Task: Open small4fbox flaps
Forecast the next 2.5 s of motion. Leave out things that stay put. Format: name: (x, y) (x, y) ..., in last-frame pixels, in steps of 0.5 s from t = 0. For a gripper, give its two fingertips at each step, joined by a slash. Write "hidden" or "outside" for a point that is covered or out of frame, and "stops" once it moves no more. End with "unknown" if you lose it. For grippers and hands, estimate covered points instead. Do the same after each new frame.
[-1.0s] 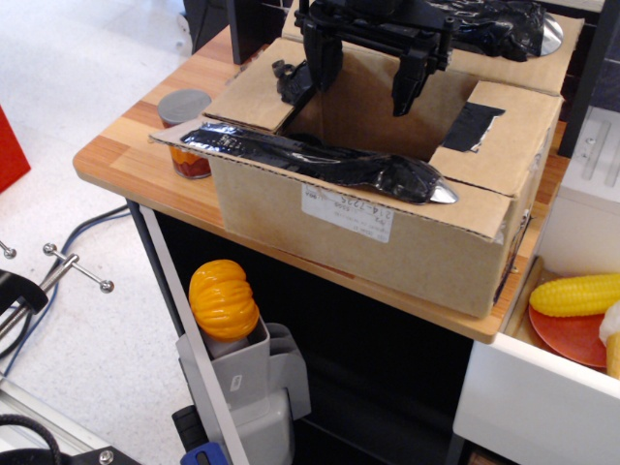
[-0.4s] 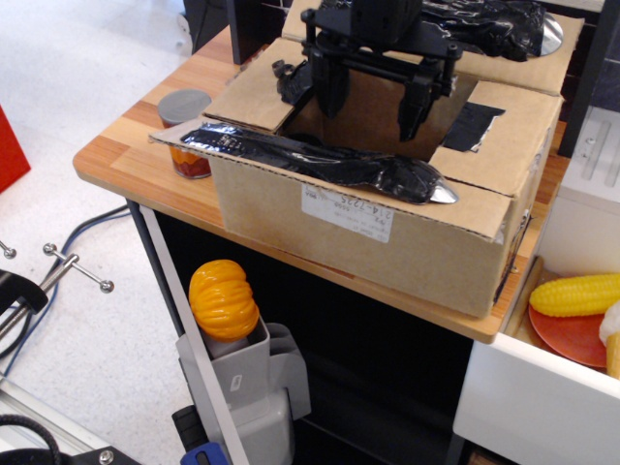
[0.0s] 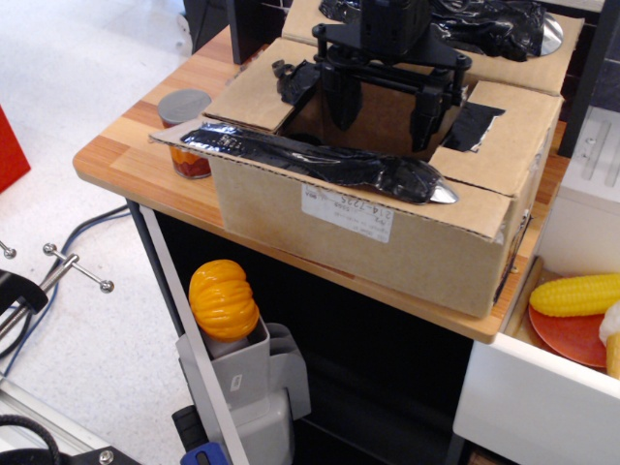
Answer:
small taped cardboard box flap: (496, 137) (495, 135) (496, 129) (527, 140) (559, 150) (584, 159)
black robot gripper: (343, 130)/(418, 152) (358, 123)/(431, 143) (363, 105)/(440, 125) (431, 109)/(504, 130) (498, 114)/(569, 135) (552, 118)/(618, 139)

